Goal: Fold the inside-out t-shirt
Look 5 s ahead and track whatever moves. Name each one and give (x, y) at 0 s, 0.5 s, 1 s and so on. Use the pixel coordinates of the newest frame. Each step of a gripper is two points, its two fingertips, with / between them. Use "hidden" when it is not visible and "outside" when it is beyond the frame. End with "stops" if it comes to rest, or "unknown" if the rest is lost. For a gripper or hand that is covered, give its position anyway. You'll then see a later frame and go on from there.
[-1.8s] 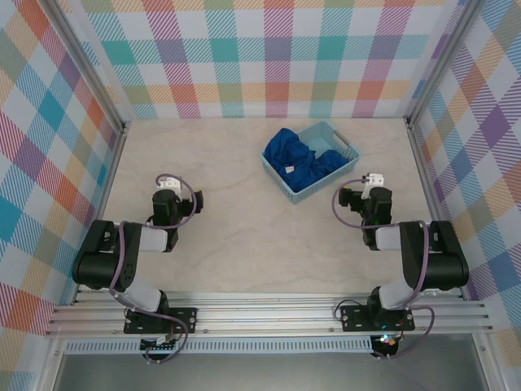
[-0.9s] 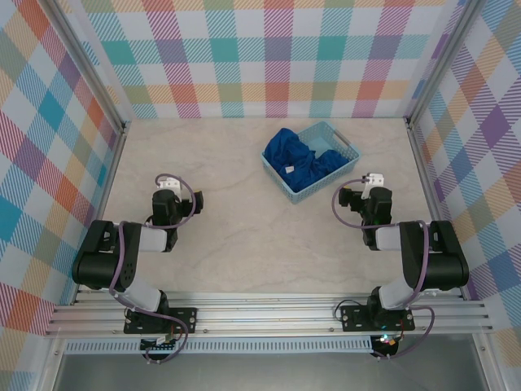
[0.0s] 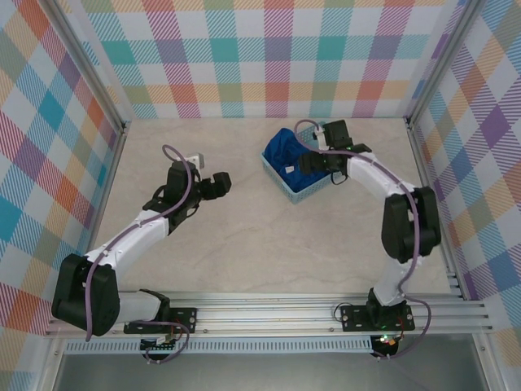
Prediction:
blue t-shirt: (301, 161) (301, 161) (263, 164) (233, 171) (233, 190) (233, 206) (233, 206) (233, 206) (241, 191) (250, 177) (255, 181)
light blue plastic basket: (311, 160) (311, 160) (311, 160) (312, 160) (316, 158) (323, 155) (340, 148) (357, 141) stops
robot's left gripper: (202, 182)/(225, 178) (199, 187)/(223, 182) (178, 189)/(205, 183) (134, 200)/(162, 184) (156, 199)/(181, 186) (162, 197)/(187, 185) (175, 206)/(200, 195) (197, 219)/(213, 214) (190, 159)/(190, 159) (172, 117)/(172, 117) (208, 118)/(221, 115)
robot's right gripper: (304, 164)/(330, 159) (297, 169)/(311, 165) (304, 130)/(307, 129) (237, 162)/(247, 157) (266, 175)/(286, 164) (300, 170)/(315, 164) (304, 166)/(324, 160) (252, 207)/(259, 205) (305, 137)/(305, 137) (337, 116)/(337, 116) (309, 86)/(322, 84)

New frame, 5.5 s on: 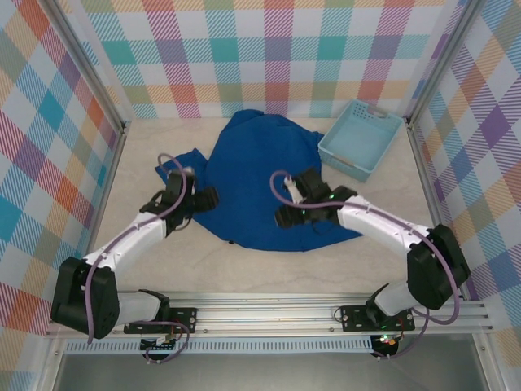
blue t-shirt: (260, 186) (260, 181) (259, 177) (259, 173) (250, 173) (242, 185) (256, 197) (268, 197) (265, 195) (259, 193) (256, 193)
robot's left gripper: (192, 201)/(212, 195) (178, 215)/(199, 207) (185, 216)/(199, 210) (191, 195)/(191, 195) (168, 165)/(168, 165) (101, 106)/(102, 106) (176, 103)/(179, 102) (186, 143)/(201, 137) (224, 198)/(238, 194) (214, 199)/(228, 194) (221, 197)/(235, 193)
robot's right gripper: (281, 218)/(299, 210) (291, 236)/(291, 236) (297, 229)/(298, 228) (302, 206)/(303, 206) (311, 187)/(312, 186) (356, 136)/(356, 136) (305, 87)/(311, 85) (286, 146)/(302, 140) (306, 204)/(322, 203) (294, 220)/(309, 220) (364, 149)/(385, 156)

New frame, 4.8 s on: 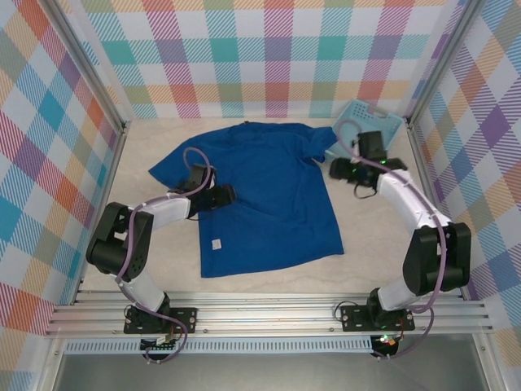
light blue plastic basket: (361, 139) (361, 139) (372, 143) (383, 147) (394, 143) (404, 140) stops
robot's left gripper: (217, 200)/(231, 195) (222, 199)/(236, 195) (222, 200)/(236, 196) (222, 201)/(236, 197) (244, 216)/(259, 218) (276, 258)/(281, 270) (284, 261)/(284, 261) (281, 242)/(281, 242) (277, 221)/(277, 221) (265, 202)/(265, 203) (265, 189)/(265, 189)
robot's right gripper: (334, 172)/(352, 176) (366, 162)/(387, 168) (407, 164)/(428, 169) (349, 155)/(368, 155) (371, 149)/(389, 151) (340, 162)/(359, 165) (339, 176)/(357, 181) (328, 208)/(344, 212) (298, 232)/(311, 229) (275, 249)/(280, 245) (259, 225)/(262, 222)

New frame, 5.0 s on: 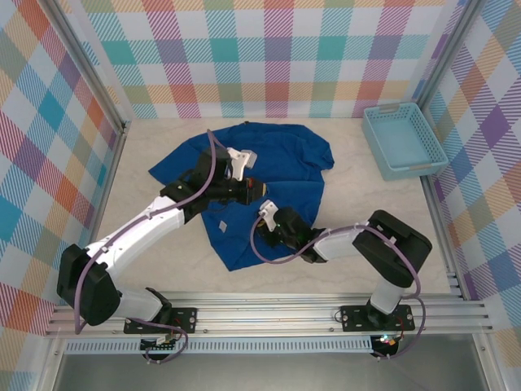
blue t-shirt: (253, 187) (253, 187) (253, 187) (253, 181) (252, 179) (252, 175) (257, 179) (263, 189) (259, 188) (251, 188) (243, 194)
robot's left gripper: (265, 189)/(265, 189) (261, 188)/(261, 188) (261, 188)/(262, 188) (260, 186)/(260, 187) (252, 184)/(252, 184) (274, 175)/(274, 175) (287, 177)/(287, 177) (293, 170)/(293, 171) (273, 156)/(273, 156) (236, 134)/(237, 134) (179, 127)/(179, 127)
robot's right gripper: (259, 225)/(262, 223) (270, 212)/(272, 211) (257, 218)/(259, 216) (254, 198)/(256, 196) (259, 199)/(263, 197) (254, 184)/(260, 183) (253, 184)/(265, 184) (255, 184)/(271, 184) (259, 190)/(277, 189) (266, 191)/(267, 191) (272, 199)/(272, 199)

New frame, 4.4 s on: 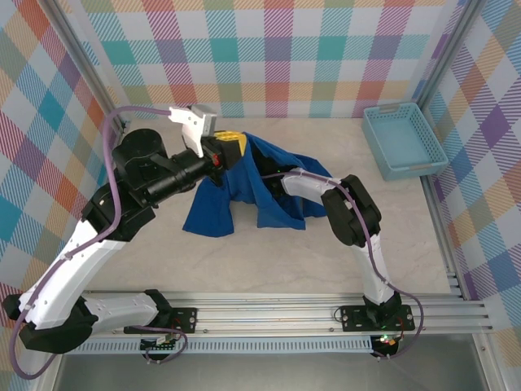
blue t-shirt: (252, 187) (244, 193) (236, 198) (237, 198) (273, 179) (282, 205) (283, 203) (274, 176) (264, 176) (281, 175) (281, 187)
robot's left gripper: (244, 137)/(244, 137) (186, 123)/(186, 123) (195, 155)/(195, 155) (202, 173)/(202, 173) (191, 191)/(205, 183) (258, 186)/(271, 187) (273, 177)/(278, 177) (236, 151)/(236, 151) (208, 154)/(208, 154) (196, 176)/(196, 176) (203, 204)/(214, 200)
robot's right gripper: (265, 191)/(269, 191) (273, 201)/(273, 201) (254, 185)/(254, 185) (261, 146)/(261, 146) (286, 134)/(287, 134) (285, 144)/(285, 144) (286, 147)/(286, 147) (316, 131)/(316, 130) (324, 131)/(324, 131) (333, 126)/(333, 126) (323, 175)/(323, 175)

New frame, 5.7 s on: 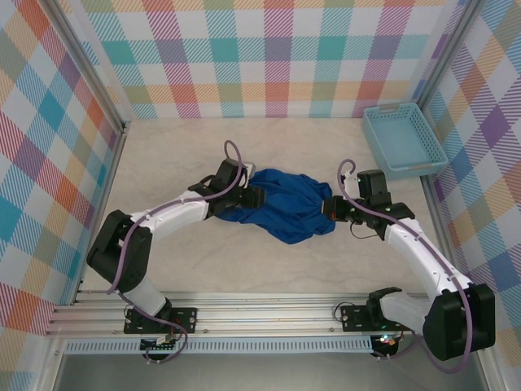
blue t-shirt: (281, 204) (282, 195) (283, 187) (286, 175) (269, 208) (269, 207) (268, 202) (267, 197) stops
robot's left gripper: (247, 194)/(260, 196) (249, 190)/(249, 190) (227, 135)/(227, 135) (208, 118)/(209, 118) (216, 167)/(216, 167) (211, 166)/(211, 166) (166, 146)/(166, 145) (177, 154)/(177, 154) (178, 156)/(178, 156) (178, 156)/(178, 156) (174, 160)/(174, 160)
robot's right gripper: (323, 207)/(323, 207) (327, 205)/(327, 205) (338, 166)/(338, 166) (337, 125)/(338, 125) (317, 204)/(332, 204) (310, 202)/(319, 201) (378, 162)/(381, 163) (368, 166)/(379, 169) (341, 197)/(356, 200) (352, 201)/(360, 203) (364, 193)/(365, 193)

